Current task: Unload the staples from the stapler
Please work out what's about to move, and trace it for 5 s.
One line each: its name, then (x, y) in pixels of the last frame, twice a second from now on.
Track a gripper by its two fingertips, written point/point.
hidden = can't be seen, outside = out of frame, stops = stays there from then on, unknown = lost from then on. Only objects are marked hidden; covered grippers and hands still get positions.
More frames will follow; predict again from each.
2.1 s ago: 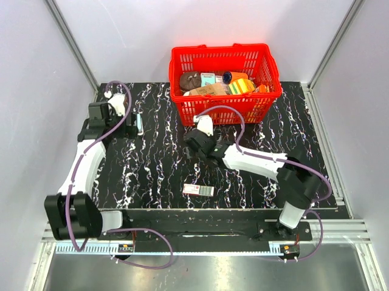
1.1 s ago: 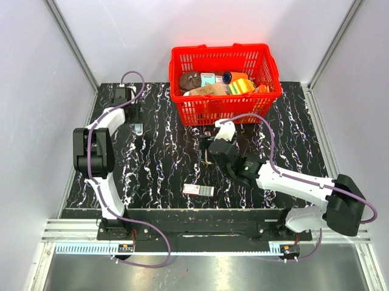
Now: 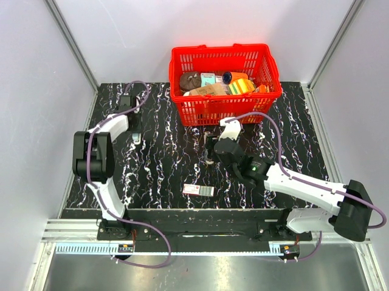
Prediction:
light blue stapler: (137, 133) (148, 162) (149, 161) (149, 161) (149, 161) (149, 161) (151, 161) (154, 158) (147, 149) (142, 145) (142, 146)
left gripper: (133, 132)/(141, 132) (144, 162)/(152, 162) (138, 157)/(149, 153) (128, 152)/(129, 143) (116, 159)/(118, 153) (115, 160)/(117, 153) (114, 161)/(116, 154) (125, 166)/(130, 160) (134, 171)/(140, 165) (135, 166)/(142, 162) (135, 163)/(140, 160)
right gripper: (205, 159)/(217, 160) (214, 162)/(224, 163) (186, 161)/(198, 163) (150, 161)/(164, 163) (138, 165)/(154, 166) (140, 167)/(154, 167) (145, 165)/(155, 165) (150, 161)/(158, 159) (146, 152)/(149, 144) (141, 147)/(146, 141) (140, 148)/(146, 142)

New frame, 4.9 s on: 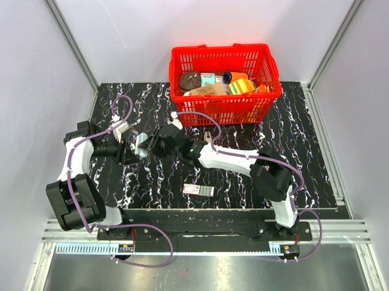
light blue stapler: (142, 145) (144, 150) (145, 155) (146, 157) (151, 159) (152, 161) (152, 152) (153, 148) (158, 155) (155, 156) (153, 157)
left gripper: (135, 164)/(140, 160) (133, 163)/(137, 159) (133, 163)/(136, 159) (129, 161)/(133, 155) (132, 158)/(135, 153) (135, 162)/(140, 156) (141, 165)/(146, 161) (126, 166)/(138, 158) (117, 157)/(133, 147) (118, 159)/(134, 147) (132, 159)/(145, 150)
right gripper: (139, 147)/(145, 141) (144, 155)/(150, 147) (144, 161)/(151, 154) (146, 164)/(152, 158) (152, 167)/(157, 161) (156, 168)/(159, 162) (154, 158)/(157, 151) (152, 153)/(157, 148) (153, 157)/(163, 157) (149, 157)/(162, 158) (164, 152)/(180, 153)

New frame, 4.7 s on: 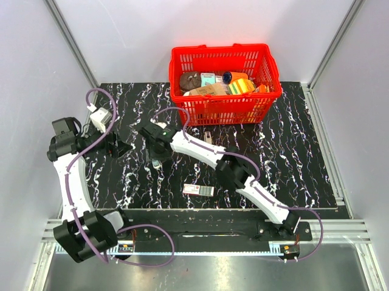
light blue stapler: (154, 156) (153, 157) (152, 157) (151, 158) (144, 162) (140, 164) stops
beige and black stapler: (208, 148) (208, 148) (208, 148) (208, 148) (208, 148) (208, 148) (208, 148) (207, 147) (196, 145) (185, 148) (182, 147)
left gripper: (117, 158)/(133, 147) (144, 159)/(155, 153) (156, 164)/(168, 156) (156, 167)/(169, 159) (148, 171)/(160, 162) (147, 162)/(158, 153) (145, 155)/(156, 143) (146, 154)/(158, 139) (158, 161)/(168, 146) (169, 167)/(179, 153) (172, 170)/(181, 157)
right gripper: (148, 159)/(164, 160) (178, 146)/(194, 147) (201, 149)/(214, 151) (211, 150)/(222, 152) (207, 149)/(220, 151) (201, 149)/(217, 150) (201, 150)/(216, 150) (202, 149)/(212, 149) (195, 149)/(201, 145) (186, 154)/(190, 147) (183, 155)/(187, 149)

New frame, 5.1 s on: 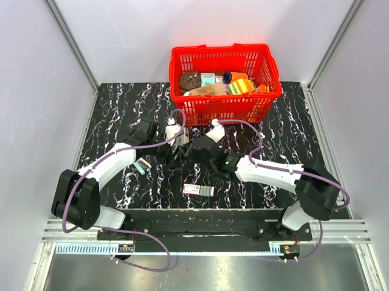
beige and black stapler: (182, 145) (185, 143) (185, 143) (182, 143) (181, 140) (186, 139) (189, 140) (192, 141) (194, 148) (199, 151) (212, 153)
left gripper: (172, 170)/(181, 157) (171, 166)/(179, 157) (168, 165)/(176, 157) (165, 166)/(173, 158) (163, 163)/(172, 156) (167, 156)/(174, 151) (168, 156)/(174, 151) (172, 149)/(179, 144) (177, 156)/(183, 151) (183, 158)/(188, 153) (179, 156)/(185, 151)
right gripper: (182, 155)/(187, 149) (183, 158)/(187, 151) (183, 159)/(187, 153) (181, 159)/(185, 152) (180, 156)/(184, 149) (188, 156)/(192, 149) (191, 157)/(195, 150) (196, 160)/(200, 154) (202, 166)/(205, 159) (206, 169)/(209, 162) (216, 159)/(222, 157)

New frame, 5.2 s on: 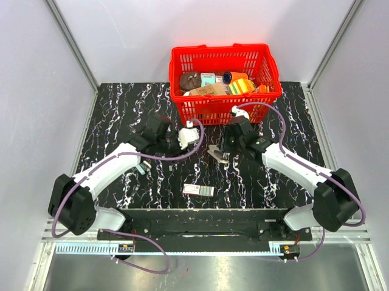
beige and black stapler: (218, 154) (224, 149) (227, 147) stops
left gripper: (177, 156)/(184, 150) (158, 156)/(166, 149) (156, 159)/(164, 152) (154, 156)/(162, 149) (139, 150)/(147, 145) (128, 154)/(136, 148) (128, 158)/(135, 152) stops
right gripper: (221, 155)/(229, 154) (223, 152)/(232, 151) (224, 154)/(233, 154) (219, 152)/(231, 152) (184, 147)/(198, 150) (153, 154)/(166, 156) (156, 159)/(168, 159) (158, 159)/(167, 160) (159, 160)/(166, 160) (159, 160)/(165, 160) (162, 163)/(167, 163)

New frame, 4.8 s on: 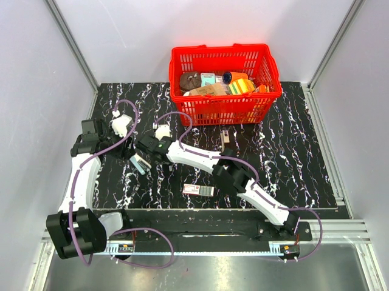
right gripper: (160, 160)/(165, 160) (168, 168)/(173, 168) (186, 186)/(191, 186) (192, 190)/(197, 190) (197, 194)/(202, 194) (200, 195)/(205, 195) stops

